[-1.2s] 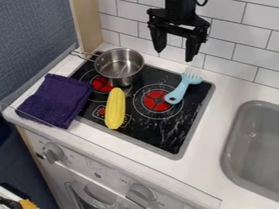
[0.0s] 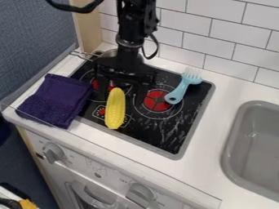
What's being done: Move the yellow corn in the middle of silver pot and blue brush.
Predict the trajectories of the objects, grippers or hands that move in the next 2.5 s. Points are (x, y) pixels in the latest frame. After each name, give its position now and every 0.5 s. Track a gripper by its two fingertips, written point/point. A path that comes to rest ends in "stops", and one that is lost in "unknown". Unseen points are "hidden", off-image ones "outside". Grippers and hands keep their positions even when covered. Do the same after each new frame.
yellow corn: (115, 108) (108, 106) (111, 90) (129, 63) (148, 70) (164, 75)
black robot gripper: (103, 99)/(138, 106) (94, 111)/(124, 116) (96, 104)/(123, 107) (114, 76)/(141, 79) (132, 81)/(159, 84) (147, 85)/(173, 88)

